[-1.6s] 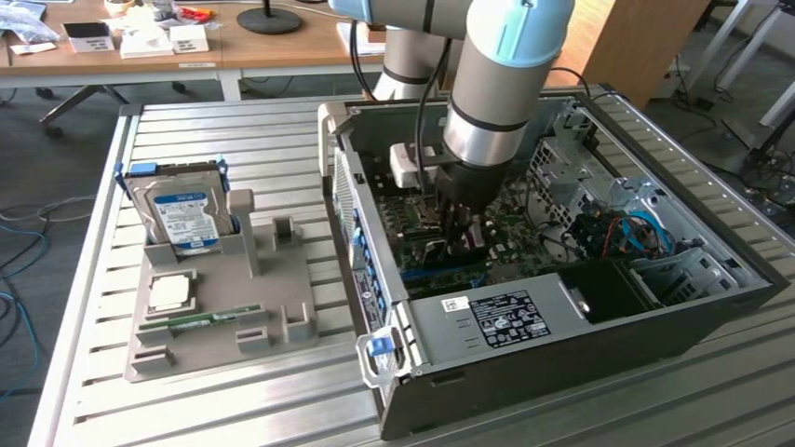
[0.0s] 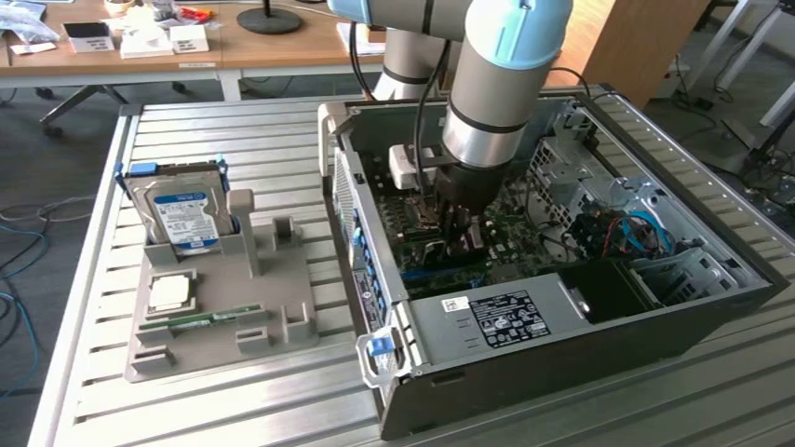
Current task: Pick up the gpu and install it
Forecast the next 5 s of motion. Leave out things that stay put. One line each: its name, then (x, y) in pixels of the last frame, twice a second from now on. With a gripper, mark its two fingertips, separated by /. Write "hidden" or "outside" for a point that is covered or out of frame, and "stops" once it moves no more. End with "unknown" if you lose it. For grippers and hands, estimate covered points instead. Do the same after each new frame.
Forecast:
gripper: (443, 250)/(446, 260) (443, 250)/(446, 260) (442, 250)/(446, 260) (442, 250)/(446, 261) (442, 251)/(446, 261) (442, 251)/(446, 261) (442, 251)/(446, 261) (442, 251)/(445, 261) (441, 247)/(447, 265) (439, 240)/(450, 270) (438, 234)/(452, 274)

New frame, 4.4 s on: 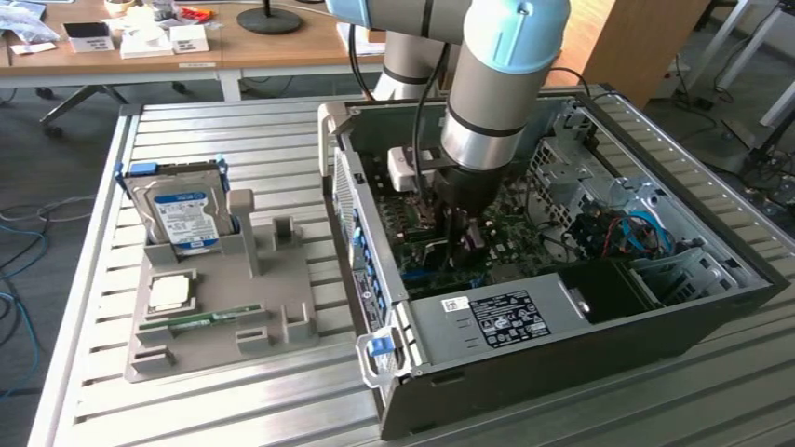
gripper: (440, 242)/(449, 269) (438, 235)/(452, 273) (438, 233)/(453, 274) (438, 233)/(453, 274) (438, 231)/(453, 272) (440, 225)/(455, 267) (441, 219)/(457, 261) (442, 215)/(458, 257) (443, 212)/(459, 254) (444, 208)/(460, 251) (445, 204)/(461, 246)

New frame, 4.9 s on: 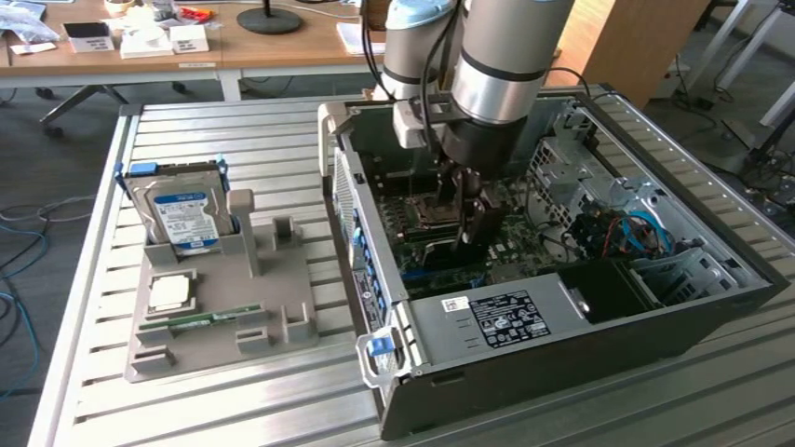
gripper: (445, 205)/(461, 247) (446, 200)/(463, 242) (447, 194)/(464, 237) (449, 189)/(466, 232) (449, 189)/(466, 232) (449, 189)/(466, 232) (449, 189)/(466, 232) (450, 197)/(463, 228) (452, 204)/(460, 223) (454, 210)/(457, 218) (456, 214)/(456, 214)

